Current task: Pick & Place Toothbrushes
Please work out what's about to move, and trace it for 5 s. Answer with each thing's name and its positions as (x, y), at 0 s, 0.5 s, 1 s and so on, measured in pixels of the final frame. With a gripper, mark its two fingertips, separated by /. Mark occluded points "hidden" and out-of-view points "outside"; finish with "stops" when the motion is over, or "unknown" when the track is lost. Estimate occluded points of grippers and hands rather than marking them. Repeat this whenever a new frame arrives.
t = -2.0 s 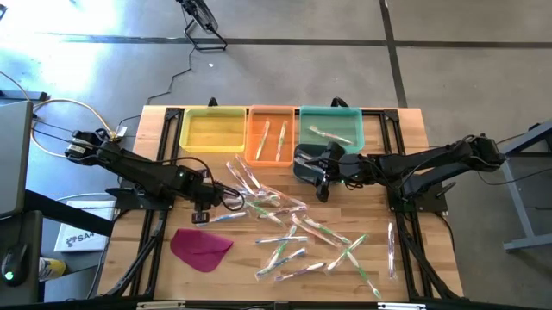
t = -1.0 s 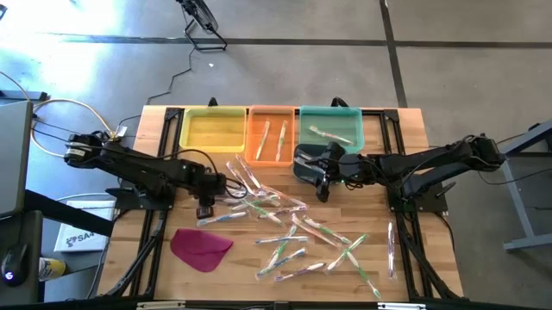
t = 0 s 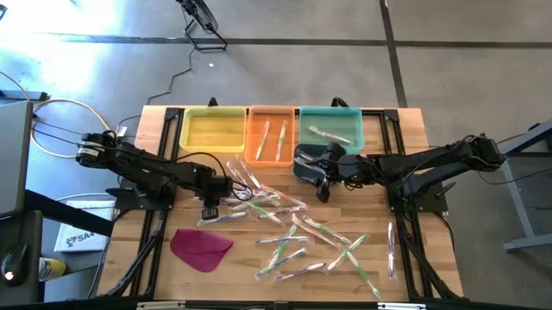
wrapped purple toothbrush: (221, 201) (220, 201) (216, 203) (220, 192) (224, 182) (229, 158) (234, 126) (238, 100) stops
robot's left gripper: (217, 199)/(217, 203) (215, 203)/(215, 204) (212, 202)/(212, 202) (216, 194)/(216, 194) (218, 182)/(218, 182) (231, 158)/(231, 158) (244, 124)/(244, 124) (237, 99)/(237, 99) (236, 101)/(236, 101) stops
robot's right gripper: (302, 177)/(307, 164) (302, 178)/(307, 164) (304, 179)/(309, 166) (305, 181)/(309, 167) (304, 180)/(309, 167) (301, 170)/(306, 155) (303, 151)/(310, 138) (307, 131)/(316, 120) (309, 126)/(319, 115) (311, 123)/(322, 113) (325, 103)/(339, 96)

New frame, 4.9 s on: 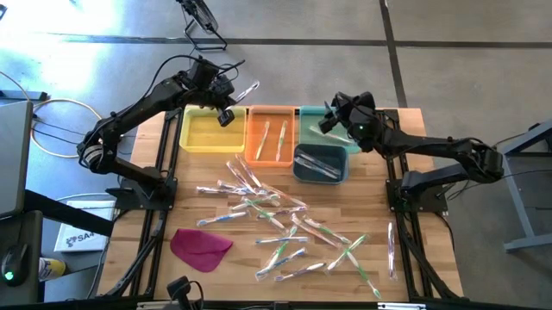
wrapped purple toothbrush: (236, 102) (235, 103) (225, 112) (223, 127) (218, 129) (214, 132) stops
robot's left gripper: (234, 103)/(234, 103) (234, 104)/(234, 104) (221, 114)/(221, 114) (217, 127)/(217, 127) (212, 130)/(212, 130) (208, 133)/(208, 133) (213, 127)/(215, 130) (226, 133)/(226, 133) (230, 137)/(230, 137) (233, 151)/(233, 151) (240, 171)/(240, 171)
robot's right gripper: (325, 102)/(338, 94) (325, 103)/(338, 97) (319, 107)/(331, 100) (314, 114)/(325, 106) (314, 114)/(325, 106) (314, 114)/(325, 107) (314, 116)/(325, 108) (311, 120)/(321, 112) (311, 123)/(317, 117) (309, 127)/(314, 122) (305, 139)/(308, 134)

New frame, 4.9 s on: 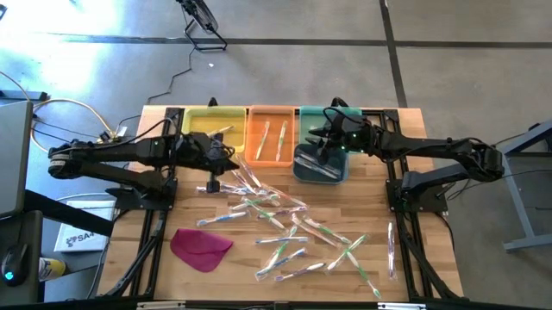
robot's left gripper: (239, 168)/(239, 168) (246, 179)/(246, 179) (247, 178)/(247, 178) (248, 169)/(248, 169) (247, 169)/(247, 169) (246, 177)/(246, 177) (245, 181)/(245, 181) (244, 183)/(244, 183) (246, 187)/(245, 189) (246, 191)/(242, 200) (246, 191)/(242, 200)
robot's right gripper: (306, 138)/(309, 133) (303, 146)/(305, 141) (296, 154)/(297, 148) (291, 166)/(292, 160) (293, 168)/(294, 161) (292, 167)/(294, 160) (291, 164)/(293, 157) (291, 160)/(293, 153) (291, 164)/(293, 157) stops

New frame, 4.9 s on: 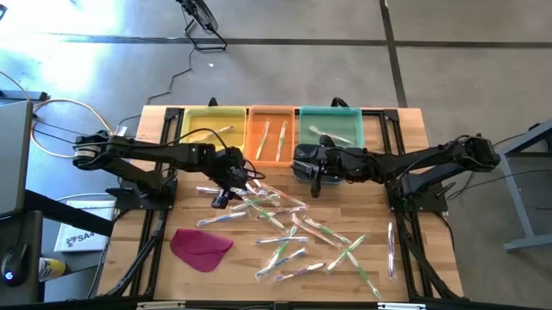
wrapped green toothbrush: (263, 213) (263, 213) (263, 213) (263, 213) (263, 213) (263, 213) (263, 212) (264, 212) (264, 211) (266, 201) (268, 190)
robot's left gripper: (246, 191)/(242, 200) (244, 188)/(241, 198) (247, 189)/(243, 198) (251, 196)/(247, 204) (252, 195)/(248, 204) (249, 197)/(246, 206) (250, 198)/(247, 205) (249, 201)/(248, 204) (245, 203)/(245, 203) (245, 203)/(245, 203) (246, 189)/(246, 189)

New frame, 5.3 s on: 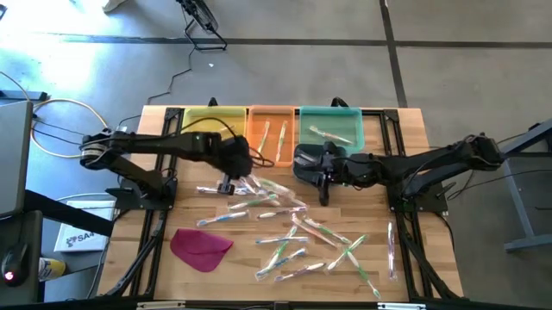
wrapped green toothbrush: (269, 184) (273, 146) (273, 112) (273, 109) (273, 116) (272, 121) (271, 125) (271, 130) stops
robot's left gripper: (245, 175)/(245, 175) (248, 146)/(248, 146) (251, 122)/(251, 122) (255, 123)/(255, 123) (258, 130)/(258, 130) (256, 140)/(256, 140) (256, 140)/(256, 140) (258, 139)/(259, 139) (260, 135)/(264, 138) (262, 134)/(266, 136) (268, 137)/(268, 137)

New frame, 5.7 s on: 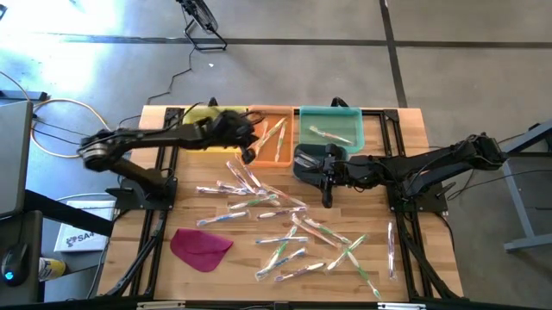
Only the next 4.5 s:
robot's left gripper: (258, 139)/(258, 139) (241, 156)/(241, 156) (223, 169)/(223, 169) (217, 172)/(217, 172) stops
robot's right gripper: (301, 179)/(302, 172) (301, 179)/(302, 172) (301, 178)/(302, 171) (299, 176)/(301, 169) (299, 176)/(301, 169) (300, 171)/(301, 169) (304, 174)/(304, 174) (305, 191)/(305, 191) (309, 218)/(309, 218) (327, 223)/(327, 223)

